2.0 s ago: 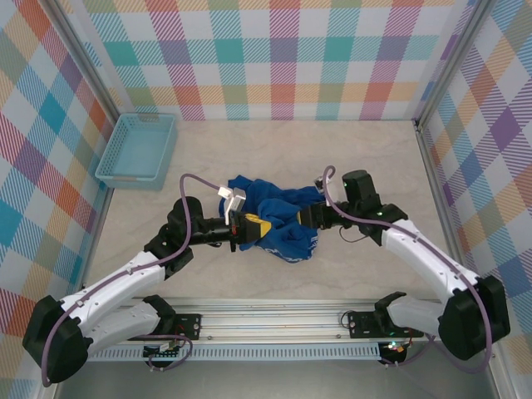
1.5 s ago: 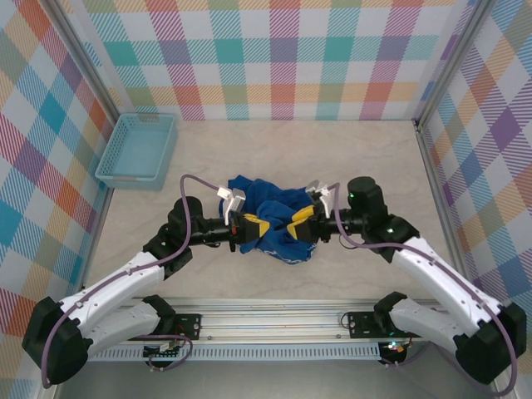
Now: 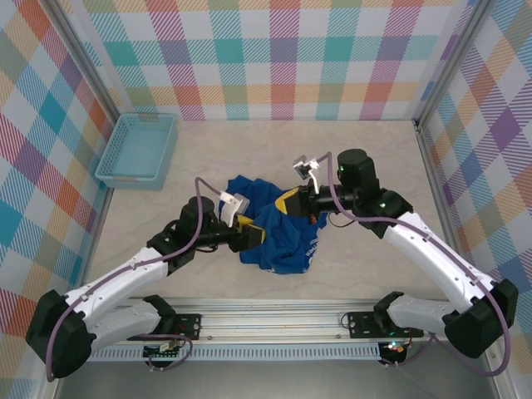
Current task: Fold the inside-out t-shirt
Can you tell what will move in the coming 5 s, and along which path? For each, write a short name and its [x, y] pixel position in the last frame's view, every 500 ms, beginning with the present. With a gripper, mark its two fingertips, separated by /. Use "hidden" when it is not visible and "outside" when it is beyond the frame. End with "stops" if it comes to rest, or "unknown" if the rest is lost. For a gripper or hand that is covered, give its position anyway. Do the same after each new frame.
robot's left gripper: [255, 224]/[265, 232] [260, 201]/[273, 214] [273, 208]/[273, 208] [272, 205]/[272, 205] [276, 206]/[276, 206] [275, 204]/[275, 204] [259, 197]/[260, 197] [240, 204]/[252, 206] [266, 217]/[273, 224] [275, 202]/[285, 212] [284, 205]/[287, 209]
robot's right gripper: [277, 204]/[277, 204] [272, 204]/[272, 204] [281, 199]/[284, 197] [276, 230]/[280, 228] [270, 218]/[277, 213] [276, 212]/[276, 212] [287, 215]/[287, 215] [288, 211]/[288, 211] stops

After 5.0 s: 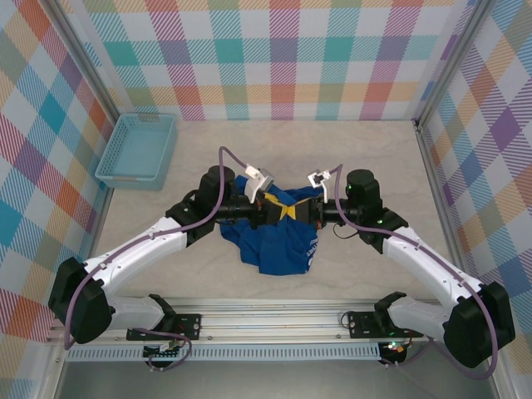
robot's left gripper: [284, 205]/[287, 209] [281, 202]/[281, 202] [278, 199]/[278, 199] [275, 198]/[278, 198] [251, 200]/[266, 205] [247, 213]/[265, 222] [257, 204]/[278, 218] [252, 196]/[267, 202] [259, 196]/[263, 197] [259, 194]/[259, 194] [254, 203]/[255, 203]
robot's right gripper: [287, 210]/[288, 210] [290, 207]/[292, 206] [281, 223]/[292, 214] [279, 215]/[279, 215] [289, 215]/[289, 215] [290, 212]/[290, 212] [288, 212]/[288, 212] [288, 212]/[288, 212] [289, 212]/[289, 212] [294, 211]/[294, 211] [296, 213]/[300, 211]

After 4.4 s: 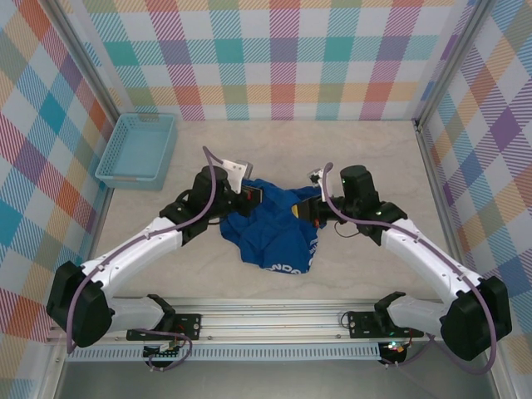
robot's left gripper: [260, 192]/[260, 192] [253, 202]/[254, 202] stops
robot's right gripper: [293, 209]/[294, 208] [297, 213]/[297, 212] [306, 213]/[316, 211] [288, 223]/[311, 206] [279, 216]/[300, 195] [275, 214]/[292, 196] [276, 209]/[292, 195] [298, 186]/[311, 178] [287, 217]/[306, 201] [280, 207]/[294, 196] [300, 192]/[308, 188]

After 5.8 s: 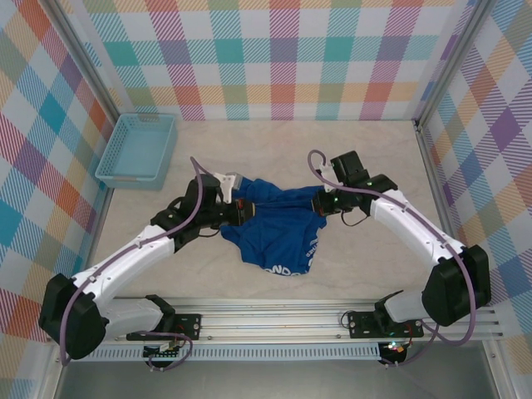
blue t-shirt: [273, 224] [273, 224] [273, 224] [273, 224] [273, 224] [272, 224] [263, 221] [262, 220] [263, 220] [262, 212] [261, 206]
robot's left gripper: [253, 208]/[253, 208] [263, 241]/[263, 241] [262, 243]/[271, 243] [264, 248]/[274, 246] [271, 245]/[276, 244] [264, 234]/[264, 234] [202, 195]/[202, 195] [194, 205]/[195, 205] [195, 208]/[195, 208] [183, 198]/[183, 198] [156, 170]/[156, 170]
robot's right gripper: [316, 205]/[316, 205] [321, 242]/[321, 242] [318, 242]/[318, 242] [318, 241]/[318, 241] [318, 241]/[318, 241] [311, 239]/[311, 239] [263, 236]/[270, 230] [288, 209]/[305, 206] [265, 207]/[278, 199] [317, 166]/[318, 165] [353, 176]/[355, 176]

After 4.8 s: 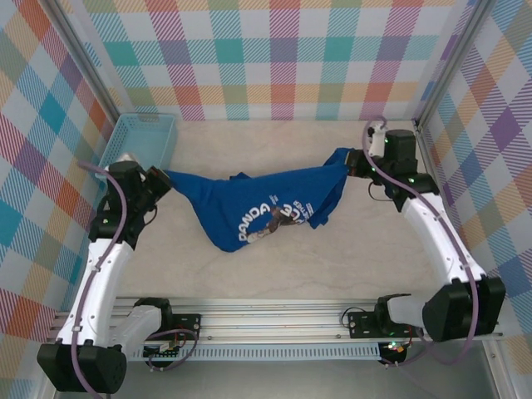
blue t-shirt: [260, 200] [263, 215] [263, 218] [263, 218] [261, 216] [259, 205] [254, 200] [251, 207] stops
robot's left gripper: [161, 175]/[161, 175] [178, 215]/[178, 215] [186, 217]/[186, 217] [187, 216]/[187, 216] [187, 215]/[187, 215] [144, 148]/[144, 148] [167, 175]/[167, 175] [173, 184]/[173, 184] stops
robot's right gripper: [349, 157]/[349, 157] [342, 235]/[352, 239] [329, 232]/[344, 235] [339, 230]/[344, 232] [347, 219]/[347, 219] [370, 139]/[370, 139] [352, 178]/[352, 178] [326, 223]/[326, 223] [322, 230]/[327, 233] [324, 248]/[332, 250] [322, 255]/[334, 254]

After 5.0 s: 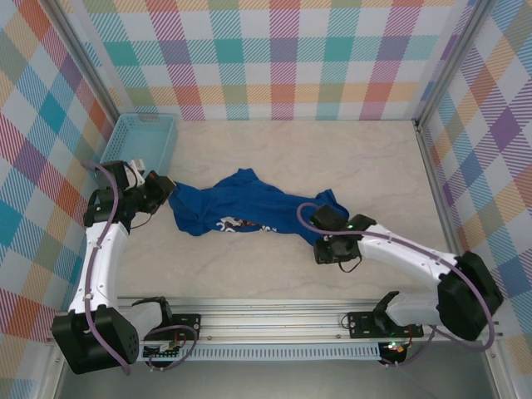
blue t-shirt: [254, 209] [254, 209] [254, 209] [252, 202] [259, 181] [266, 154] [248, 103] [270, 168] [272, 180] [270, 179] [269, 175]
robot's left gripper: [174, 185]/[175, 184] [174, 183]/[174, 183] [174, 183]/[174, 183] [162, 170]/[162, 169] [114, 140]/[114, 140] [112, 67]/[112, 67] [134, 78]/[134, 78] [201, 229]/[201, 229] [188, 223]/[188, 223] [176, 224]/[176, 224] [161, 179]/[161, 179]
robot's right gripper: [322, 255]/[334, 254] [317, 254]/[329, 249] [323, 252]/[328, 250] [335, 205]/[335, 205] [385, 162]/[385, 162] [373, 52]/[373, 52] [385, 72]/[385, 72] [350, 216]/[350, 216] [354, 221]/[354, 221] [362, 219]/[362, 219] [374, 169]/[374, 169]

